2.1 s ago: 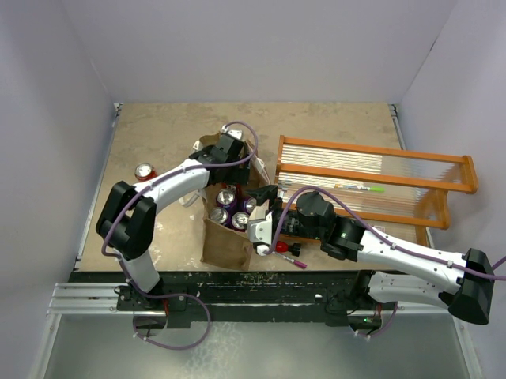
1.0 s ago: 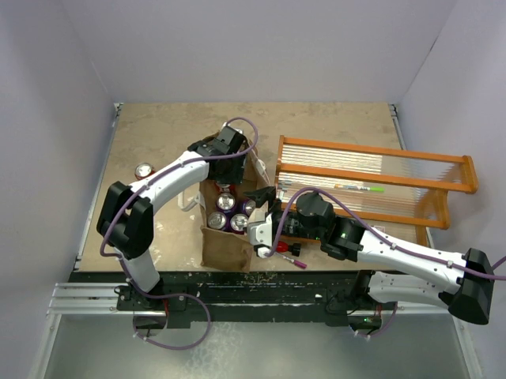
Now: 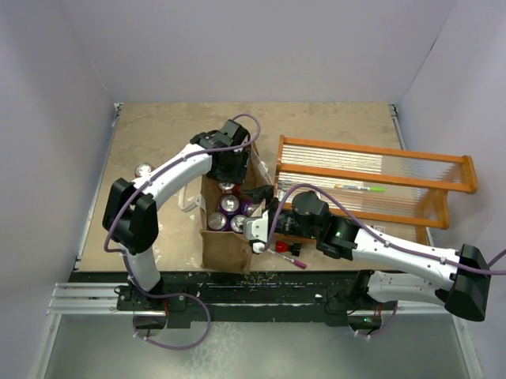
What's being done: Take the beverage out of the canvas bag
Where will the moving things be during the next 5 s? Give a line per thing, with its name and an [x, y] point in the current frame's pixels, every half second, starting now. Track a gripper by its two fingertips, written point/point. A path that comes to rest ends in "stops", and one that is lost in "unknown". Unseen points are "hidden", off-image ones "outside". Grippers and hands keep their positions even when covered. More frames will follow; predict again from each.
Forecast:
purple soda can: [230, 208] [226, 206] [226, 206] [226, 206] [226, 206] [226, 206] [225, 207] [225, 207] [224, 207] [223, 207] [219, 207]
robot's left gripper: [222, 180]/[240, 184] [227, 180]/[245, 184] [221, 182]/[246, 188] [223, 183]/[248, 189] [223, 185]/[248, 191] [225, 186]/[243, 191] [224, 182]/[242, 187] [225, 180]/[244, 184] [225, 179]/[245, 183] [224, 180]/[244, 184] [221, 182]/[241, 186]
robot's right gripper: [239, 226]/[239, 193] [241, 224]/[242, 191] [241, 224]/[242, 191] [241, 224]/[242, 191] [241, 224]/[242, 191] [241, 225]/[241, 192] [241, 226]/[241, 193] [241, 226]/[241, 193] [240, 227]/[239, 194] [235, 222]/[239, 188] [227, 201]/[239, 166]

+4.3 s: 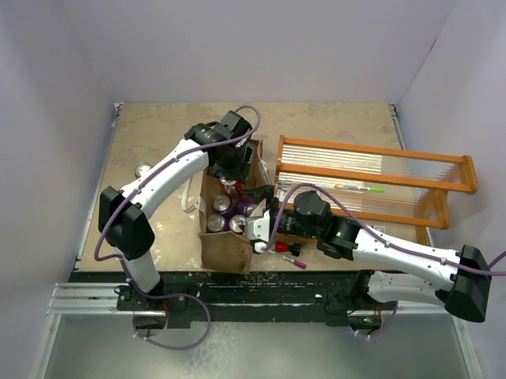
red soda can: [232, 187] [229, 190] [225, 193] [224, 195] [223, 195] [223, 195] [224, 195] [225, 194] [226, 194] [230, 194] [235, 191]
robot's left gripper: [225, 179]/[244, 183] [223, 182]/[242, 186] [217, 183]/[237, 187] [212, 187]/[233, 191] [212, 187]/[233, 191] [214, 183]/[235, 187] [218, 185]/[238, 189] [218, 184]/[239, 189] [220, 184]/[240, 188] [218, 183]/[246, 189] [220, 184]/[244, 190]
robot's right gripper: [238, 226]/[239, 193] [230, 205]/[240, 170] [225, 202]/[237, 168] [219, 204]/[230, 171] [231, 201]/[245, 166] [227, 209]/[240, 177] [223, 206]/[236, 177] [223, 204]/[231, 181] [223, 204]/[232, 181] [226, 201]/[235, 179] [228, 198]/[237, 176]

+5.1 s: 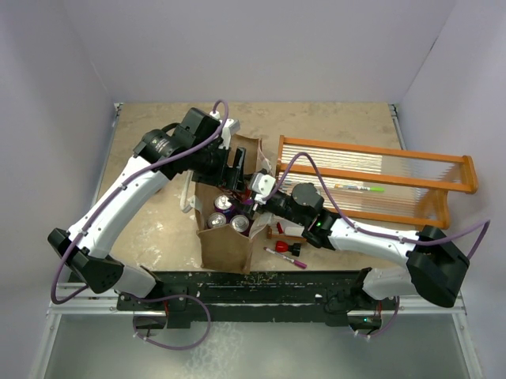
red soda can: [236, 190] [235, 185] [234, 180] [226, 165] [197, 138] [177, 161] [157, 185] [138, 208] [141, 202] stops
robot's left gripper: [220, 184]/[244, 189] [220, 182]/[241, 187] [217, 174]/[238, 178] [204, 161]/[227, 164] [172, 138]/[199, 140] [143, 164]/[168, 159] [140, 202]/[160, 191] [129, 214]/[144, 199] [132, 208]/[146, 194] [131, 206]/[150, 187] [130, 195]/[151, 174]
robot's right gripper: [228, 198]/[237, 177] [227, 198]/[237, 176] [226, 197]/[240, 166] [229, 196]/[244, 164] [229, 194]/[244, 160] [217, 204]/[222, 166] [219, 201]/[224, 162] [226, 199]/[234, 158] [229, 199]/[237, 159] [230, 202]/[236, 164] [227, 206]/[231, 169]

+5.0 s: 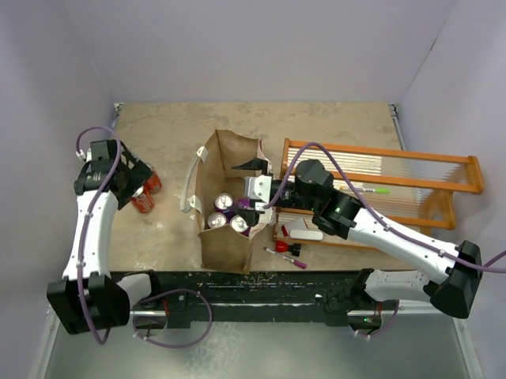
robot's left gripper: [129, 198]/[149, 176] [175, 163]/[194, 152] [203, 165]/[221, 158] [212, 174]/[231, 168] [213, 185]/[233, 178] [224, 190]/[241, 186] [213, 194]/[232, 188] [217, 196]/[234, 192] [211, 200]/[235, 200] [213, 207]/[235, 209] [215, 211]/[235, 214]
robot's right gripper: [227, 206]/[231, 168] [231, 215]/[229, 179] [225, 230]/[220, 195] [223, 247]/[218, 213] [229, 229]/[234, 194] [229, 233]/[233, 200] [227, 242]/[227, 209] [230, 235]/[230, 212] stops

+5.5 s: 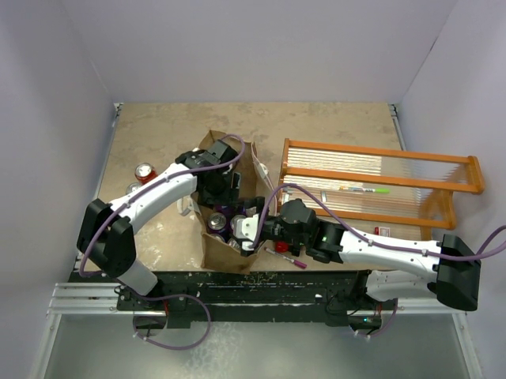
purple soda can: [225, 207] [227, 198] [228, 182] [212, 154] [162, 127] hidden hidden [133, 226] [133, 224] stops
robot's left gripper: [215, 207]/[235, 208] [217, 197]/[238, 198] [216, 180]/[238, 181] [198, 153]/[222, 154] [144, 144]/[172, 141] [151, 193]/[173, 186] [157, 213]/[177, 204] [135, 232]/[148, 215] [128, 234]/[137, 214] [132, 231]/[140, 212] [132, 230]/[140, 211]
robot's right gripper: [229, 234]/[231, 204] [229, 233]/[232, 202] [227, 227]/[231, 196] [224, 225]/[228, 194] [222, 224]/[225, 192] [223, 224]/[225, 191] [224, 224]/[225, 192] [224, 224]/[225, 191] [227, 218]/[229, 184] stops

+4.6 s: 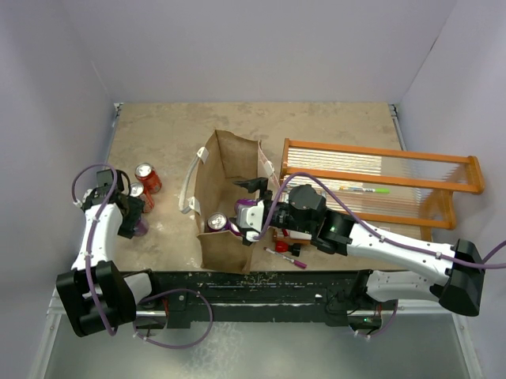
robot's left gripper: [133, 232]/[140, 213] [132, 230]/[140, 211] [128, 234]/[139, 208] [120, 188]/[136, 163] [169, 144]/[189, 137] [222, 165]/[240, 166] [223, 192]/[243, 192] [232, 210]/[251, 211] [241, 205]/[259, 215] [242, 202]/[262, 213] [222, 201]/[240, 207]
robot's right gripper: [229, 217]/[232, 183] [229, 220]/[231, 185] [230, 221]/[232, 187] [233, 216]/[235, 180] [248, 231]/[243, 197] [250, 241]/[241, 210] [248, 245]/[239, 214] [255, 245]/[250, 212] [256, 242]/[254, 210] stops

